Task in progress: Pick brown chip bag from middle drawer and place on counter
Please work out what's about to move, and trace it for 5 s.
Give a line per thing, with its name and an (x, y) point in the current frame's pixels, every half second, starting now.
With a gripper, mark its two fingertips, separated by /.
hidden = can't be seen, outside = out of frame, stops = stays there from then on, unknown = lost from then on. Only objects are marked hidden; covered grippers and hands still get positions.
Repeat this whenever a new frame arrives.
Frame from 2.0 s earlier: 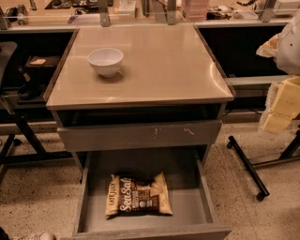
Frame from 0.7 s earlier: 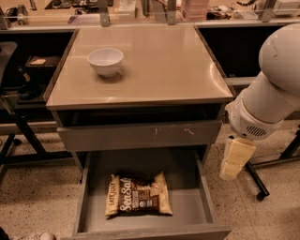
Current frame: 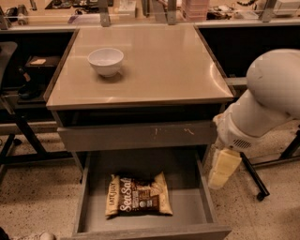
robot gripper with yellow fingers: (213, 187)/(215, 120) (195, 199)/(194, 137) (186, 206)/(185, 146) (180, 209)/(178, 151) (168, 215)/(165, 160) (165, 216)/(162, 162) (159, 216)/(157, 164) (155, 217)/(153, 168) (152, 218)/(149, 172) (150, 218)/(147, 174) (149, 217)/(146, 175)

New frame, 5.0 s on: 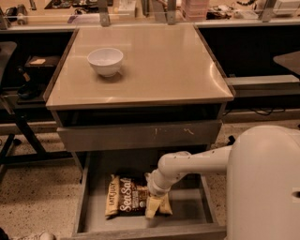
brown chip bag: (138, 195) (138, 196) (138, 198) (138, 199) (139, 197) (141, 195) (143, 192) (146, 186) (149, 180) (152, 172) (155, 161)
robot gripper with yellow fingers: (149, 217)/(146, 175) (147, 218)/(145, 180) (145, 210)/(144, 187) (145, 207)/(144, 190) (146, 203)/(146, 189) (148, 199)/(148, 185) (150, 195)/(151, 180) (154, 189)/(155, 175) (158, 183)/(159, 169) (161, 175)/(162, 161) (164, 164)/(165, 149)

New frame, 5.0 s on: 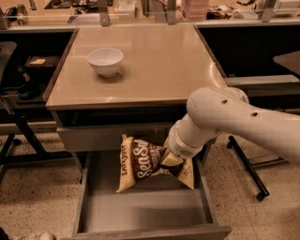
brown chip bag: (155, 161) (153, 156) (154, 146) (159, 129) (165, 113) (164, 97) (165, 74) (169, 59) (172, 54) (173, 58) (173, 62)
robot gripper with yellow fingers: (164, 164)/(165, 149) (164, 160)/(165, 144) (166, 149)/(168, 133) (171, 133)/(173, 116) (175, 117)/(178, 100) (175, 102)/(178, 84) (175, 78)/(179, 61) (178, 63)/(180, 47) (180, 57)/(183, 43) (181, 61)/(183, 47) (182, 66)/(184, 51)

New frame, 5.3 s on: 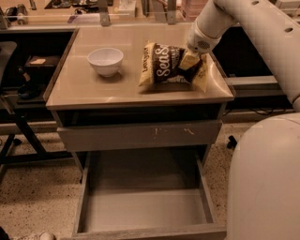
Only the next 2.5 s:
robot gripper with yellow fingers: (182, 68)/(184, 53) (181, 73)/(185, 50) (180, 77)/(186, 47) (184, 69)/(190, 35) (189, 62)/(194, 22) (192, 57)/(197, 14)

